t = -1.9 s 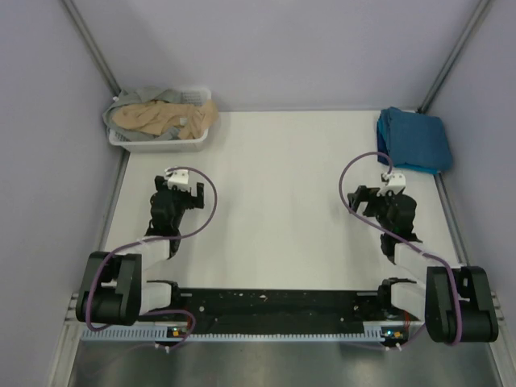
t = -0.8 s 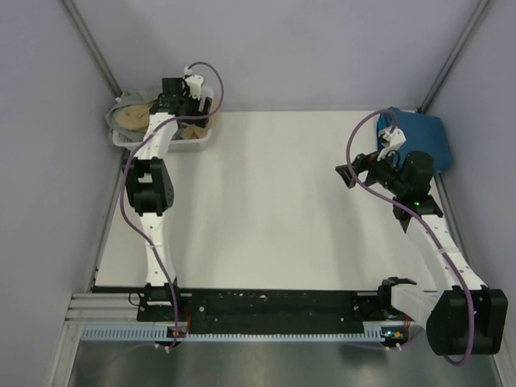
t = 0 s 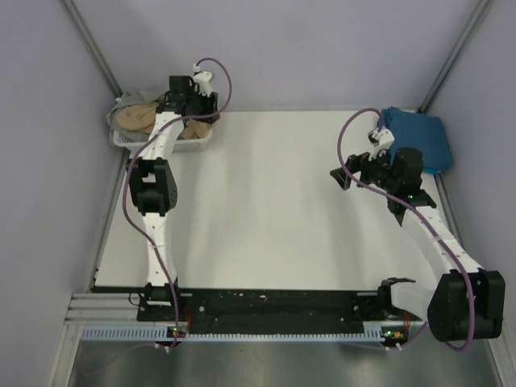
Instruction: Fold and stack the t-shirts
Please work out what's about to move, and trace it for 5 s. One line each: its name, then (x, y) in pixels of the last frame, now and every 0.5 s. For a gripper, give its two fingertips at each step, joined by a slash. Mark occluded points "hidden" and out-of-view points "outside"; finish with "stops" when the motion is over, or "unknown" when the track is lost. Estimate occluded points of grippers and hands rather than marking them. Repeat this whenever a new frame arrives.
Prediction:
tan t-shirt: (166, 119) (166, 119) (167, 118) (171, 111) (162, 96) (214, 175) (219, 187) (216, 182) (242, 183) (323, 198) (336, 206)
white plastic basket: (163, 120) (163, 120) (163, 120) (164, 121) (168, 122) (172, 126) stops
gray t-shirt: (149, 117) (149, 117) (149, 117) (152, 119) (159, 123) (157, 126) stops
robot's left gripper: (207, 113)/(218, 116) (211, 117)/(212, 117) (211, 117)/(211, 117) (197, 87)/(197, 87) (155, 33)/(155, 33) (247, 144)/(247, 146) (206, 137)/(224, 155) (141, 148)/(166, 152) (133, 147)/(158, 152) (176, 156)/(184, 162) (200, 174)/(200, 174)
robot's right gripper: (331, 171)/(354, 162) (331, 171)/(354, 162) (332, 171)/(355, 162) (334, 170)/(357, 160) (319, 170)/(340, 155) (299, 168)/(318, 151) (268, 191)/(285, 175) (239, 209)/(240, 207) (244, 119)/(244, 118) (306, 115)/(307, 115) (295, 165)/(295, 164)

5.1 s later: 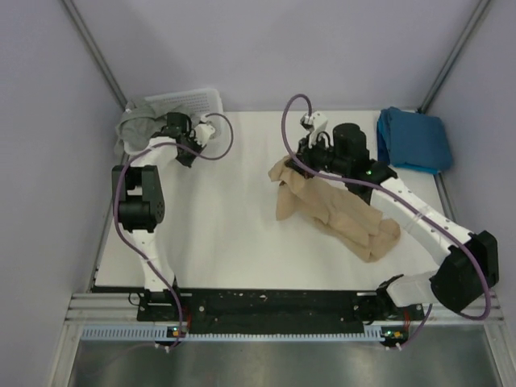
tan t-shirt: (334, 208) (250, 182) (259, 223) (260, 223) (258, 223) (279, 200) (284, 194) (284, 194) (285, 192) (295, 180) (295, 189)
robot's left gripper: (191, 163)/(191, 163) (180, 163)/(187, 169) (184, 164)/(195, 174) (184, 199)/(196, 218) (212, 225)/(213, 229) (229, 161)/(235, 173) (225, 194)/(228, 209) (220, 199)/(224, 210) (225, 208)/(225, 208) (215, 183)/(215, 183) (213, 193)/(214, 204)
robot's right gripper: (286, 162)/(287, 161) (258, 160)/(258, 159) (313, 153)/(323, 149) (280, 213)/(287, 198) (304, 209)/(315, 201) (356, 187)/(373, 186) (378, 198)/(396, 200) (380, 198)/(380, 198) (377, 188)/(378, 188) (385, 160)/(386, 160) (388, 145)/(389, 145)

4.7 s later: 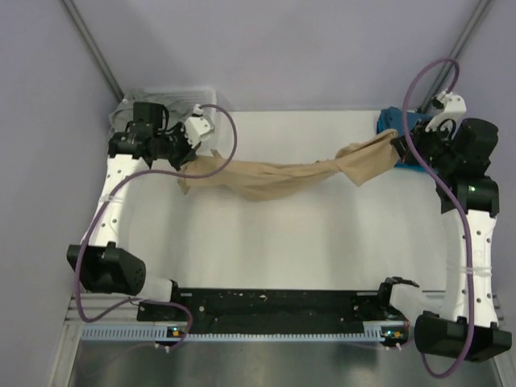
tan t-shirt: (290, 172) (300, 203) (300, 204) (300, 204) (300, 194) (300, 183) (304, 146) (312, 98) (314, 144) (299, 175) (297, 181)
robot's left gripper: (197, 158)/(197, 158) (221, 249)/(215, 265) (250, 246)/(246, 262) (256, 237)/(256, 252) (248, 200)/(248, 200) (176, 138)/(176, 138) (193, 104)/(193, 104) (190, 51)/(190, 51) (217, 175)/(218, 185) (215, 221)/(214, 243) (215, 229)/(215, 229)
robot's right gripper: (393, 140)/(394, 140) (383, 154)/(383, 154) (383, 158)/(383, 157) (383, 159)/(384, 159) (394, 149)/(395, 149) (447, 123)/(448, 123) (409, 74)/(410, 74) (442, 23)/(443, 23) (384, 166)/(385, 166) (370, 194)/(371, 194) (370, 196)/(370, 196)

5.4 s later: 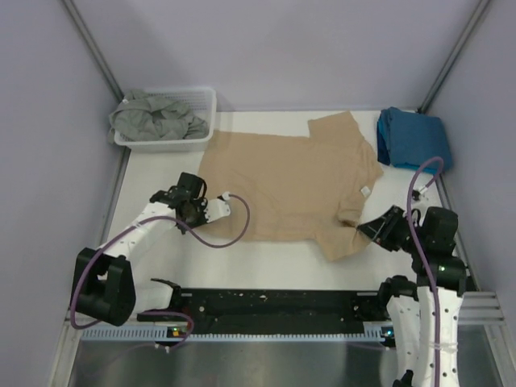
tan t-shirt: (295, 186) (288, 198) (286, 200) (286, 200) (288, 200) (292, 202) (294, 204) (294, 204) (294, 204) (295, 200) (295, 193)
robot's left gripper: (188, 225)/(188, 225) (183, 240)/(183, 240) (184, 242)/(184, 242) (184, 242)/(184, 242) (185, 242)/(185, 242) (187, 245)/(187, 245) (189, 248)/(189, 248) (199, 205)/(204, 217) (209, 182)/(211, 184) (205, 172)/(206, 173) (207, 158)/(215, 168)
robot's right gripper: (359, 225)/(364, 228) (373, 197)/(383, 202) (329, 211)/(341, 209) (339, 205)/(343, 204) (373, 206)/(374, 206) (399, 226)/(400, 226) (398, 196)/(411, 204) (377, 149)/(389, 149) (364, 160)/(373, 161) (362, 142)/(363, 142) (361, 130)/(377, 128)

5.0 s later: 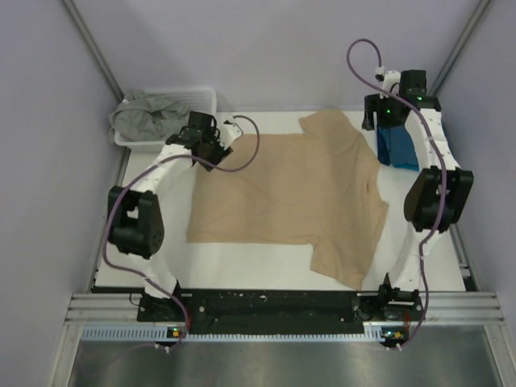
tan t-shirt: (295, 193) (295, 193) (295, 193) (295, 193) (294, 192) (293, 188) (292, 179) (292, 173) stops
robot's left gripper: (207, 154)/(215, 164) (188, 218)/(191, 231) (189, 232)/(190, 245) (194, 234)/(195, 244) (194, 238)/(194, 238) (193, 224)/(193, 224) (195, 207)/(195, 207) (195, 193)/(195, 193) (200, 188)/(200, 188) (196, 182)/(198, 184) (190, 170)/(195, 177)
robot's right gripper: (362, 127)/(380, 123) (324, 173)/(340, 155) (339, 276)/(335, 254) (364, 287)/(357, 274) (361, 280)/(360, 279) (364, 233)/(364, 233) (360, 182)/(361, 181) (364, 167)/(365, 167) (374, 166)/(374, 166) (370, 168)/(371, 168) (366, 167)/(366, 166)

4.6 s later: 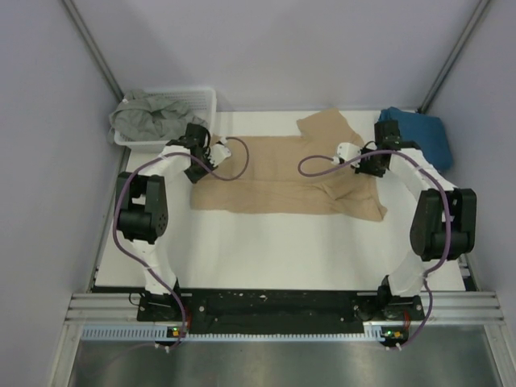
tan t-shirt: (292, 170) (292, 170) (292, 170) (292, 170) (294, 171) (296, 173) (297, 175) (298, 180) (299, 187) (300, 192) (300, 192)
robot's left gripper: (193, 176)/(196, 181) (195, 176)/(200, 185) (200, 207)/(203, 220) (199, 211)/(199, 211) (190, 218)/(190, 218) (197, 207)/(201, 224) (205, 207)/(205, 209) (198, 218)/(198, 218) (192, 235)/(192, 236) (187, 211)/(190, 224) (188, 202)/(194, 214)
robot's right gripper: (369, 170)/(369, 170) (364, 164)/(364, 163) (372, 147)/(387, 143) (370, 209)/(387, 216) (384, 220)/(385, 220) (385, 223)/(385, 223) (385, 223)/(386, 223) (391, 221)/(392, 221) (394, 226)/(399, 229) (382, 200)/(399, 208) (348, 205)/(360, 211)

